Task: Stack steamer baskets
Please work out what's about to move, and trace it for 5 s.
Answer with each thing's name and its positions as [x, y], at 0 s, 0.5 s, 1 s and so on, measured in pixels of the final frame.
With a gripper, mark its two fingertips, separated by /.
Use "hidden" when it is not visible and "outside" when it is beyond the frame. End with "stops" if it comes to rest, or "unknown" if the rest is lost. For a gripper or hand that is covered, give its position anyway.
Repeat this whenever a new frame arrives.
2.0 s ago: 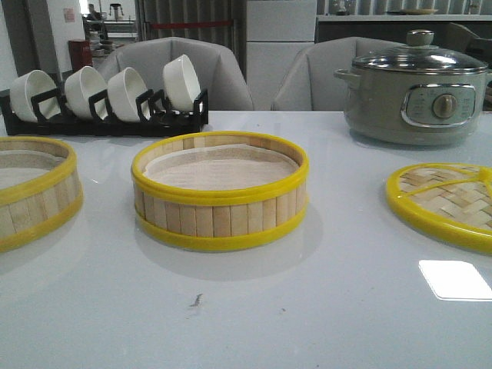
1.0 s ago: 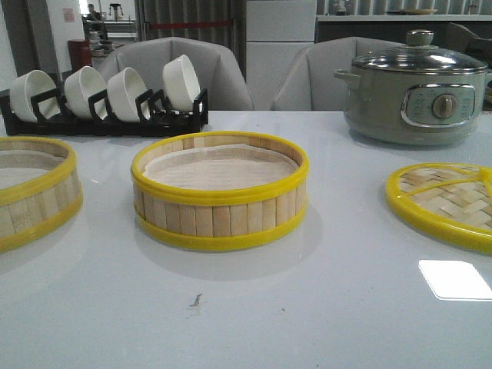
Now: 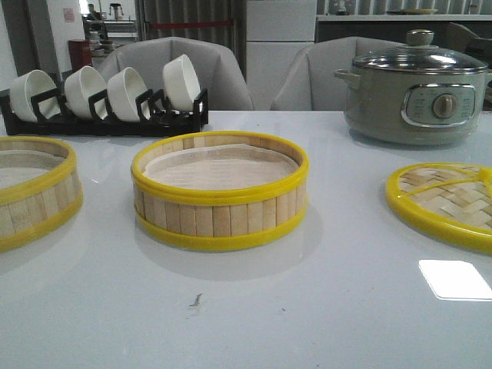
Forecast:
left gripper: outside outside outside outside outside outside outside outside outside [0, 83]/[24, 79] [3, 135]/[54, 136]

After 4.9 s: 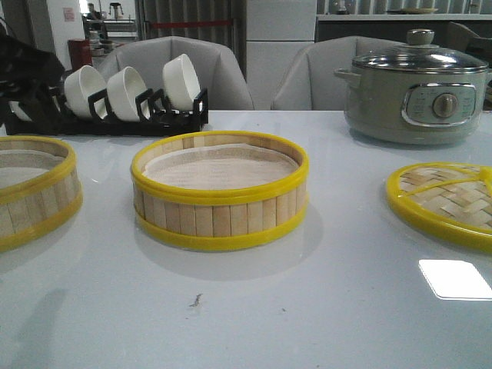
bamboo steamer basket with yellow rims: [2, 193] [2, 193] [2, 193] [29, 166] [100, 97] [147, 101] [188, 126] [217, 143] stops
left gripper: [0, 132]/[52, 132] [17, 151]/[63, 154] [34, 171]/[73, 176] [77, 153]/[110, 161] [159, 80]/[186, 88] [210, 91]/[236, 99] [252, 124]/[278, 133] [283, 148]/[309, 158] [282, 144]/[307, 154] [282, 143]/[307, 152] [277, 139]/[312, 153]

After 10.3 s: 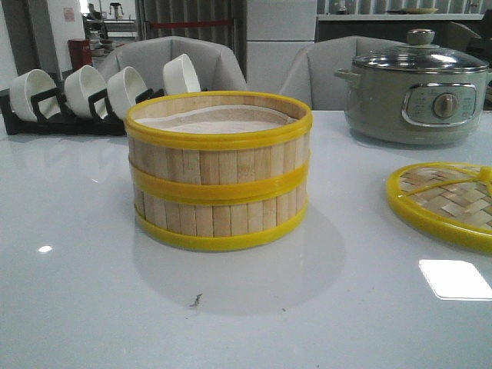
woven steamer lid with yellow rim: [480, 205] [480, 205] [480, 205] [480, 205] [480, 205] [476, 198] [431, 136] [301, 48] [214, 91] [217, 111] [217, 110]
right gripper: outside [478, 155]/[490, 156] [469, 169]/[490, 171] [467, 175]/[490, 176] [467, 179]/[490, 180] [466, 170]/[488, 170] [445, 137]/[470, 136] outside [206, 56]/[230, 54] [204, 77]/[228, 76] [205, 77]/[229, 75]

